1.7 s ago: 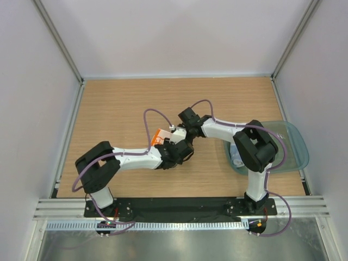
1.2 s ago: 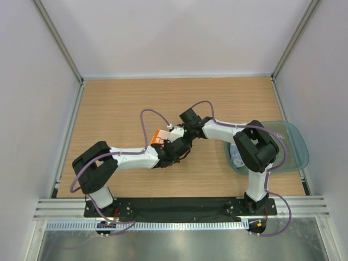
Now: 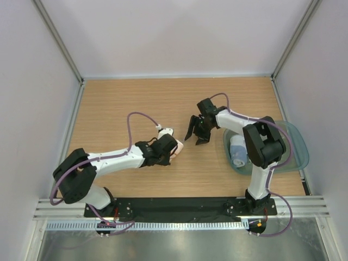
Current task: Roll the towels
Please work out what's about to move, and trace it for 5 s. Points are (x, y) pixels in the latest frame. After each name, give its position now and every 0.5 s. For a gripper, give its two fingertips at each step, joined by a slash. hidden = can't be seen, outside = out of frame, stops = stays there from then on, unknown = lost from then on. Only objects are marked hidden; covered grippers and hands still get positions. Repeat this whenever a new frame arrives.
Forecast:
orange and white towel: (170, 147) (169, 146) (168, 144) (168, 143) (167, 141) (166, 140) (167, 142) (169, 143) (171, 142) (171, 140) (170, 138)
robot's left gripper: (165, 160)/(167, 160) (169, 155)/(170, 155) (169, 152)/(170, 151) (166, 150)/(166, 149) (163, 147)/(163, 146) (158, 149)/(160, 144) (157, 149)/(163, 147) (163, 152)/(166, 152) (167, 149)/(167, 149) stops
robot's right gripper: (186, 139)/(196, 144) (189, 121)/(201, 125) (186, 139)/(195, 144) (172, 145)/(180, 150) (166, 143)/(171, 146) (167, 142)/(170, 143) (170, 145)/(174, 146) (170, 147)/(174, 147) (169, 147)/(181, 148) (176, 131)/(189, 135) (171, 134)/(180, 139)

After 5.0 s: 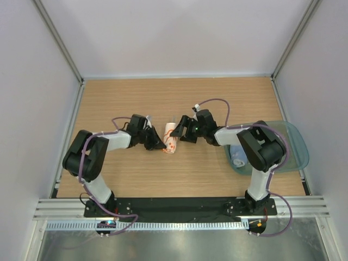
orange and white towel: (170, 138) (170, 138) (176, 131) (209, 134) (241, 148) (206, 142) (197, 131) (206, 142) (207, 142) (211, 140) (213, 141)
rolled blue towel: (238, 151) (238, 151) (238, 151) (238, 151) (238, 152) (210, 149) (197, 146) (193, 144) stops
translucent green bin: (266, 147) (266, 147) (266, 147) (265, 147) (264, 147) (234, 145) (223, 142) stops
robot's left gripper: (165, 148)/(166, 147) (165, 148)/(165, 148) (162, 149)/(164, 148) (155, 148)/(159, 146) (149, 150)/(153, 149) (147, 151)/(150, 150) stops
robot's right gripper: (171, 134)/(180, 139) (168, 135)/(174, 138) (168, 136)/(170, 137) (218, 116)/(220, 118) (241, 142)/(244, 142) (202, 140)/(205, 141) (193, 129)/(195, 130) (210, 139)/(211, 140) (205, 140)/(206, 141) (214, 136)/(218, 138) (205, 136)/(218, 137)

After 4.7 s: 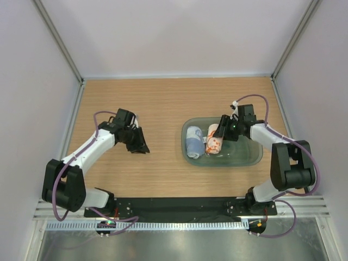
orange and white towel: (214, 139) (212, 141) (213, 142) (220, 144) (242, 141) (246, 140) (247, 140) (248, 139) (248, 139) (243, 141) (241, 141)
rolled blue towel: (195, 142) (195, 142) (195, 142) (202, 145) (225, 144) stops
translucent green bin: (222, 142) (222, 142) (222, 142) (230, 141) (253, 141) (254, 141) (254, 141) (254, 141) (254, 141) stops
robot's left gripper: (146, 152)/(149, 151) (146, 152)/(149, 151) (138, 148)/(141, 147) (134, 145)/(137, 144) (134, 145)/(137, 144) (128, 141)/(133, 139) (104, 136)/(116, 134) (98, 134)/(109, 130) (102, 130)/(119, 125) stops
robot's right gripper: (213, 136)/(221, 138) (206, 130)/(222, 131) (168, 131)/(183, 127) (166, 146)/(180, 144) (190, 142)/(205, 141) (162, 137)/(179, 129) (174, 139)/(191, 131) (178, 139)/(196, 131) (202, 121)/(222, 119) (236, 129)/(255, 133) (235, 128)/(252, 131)

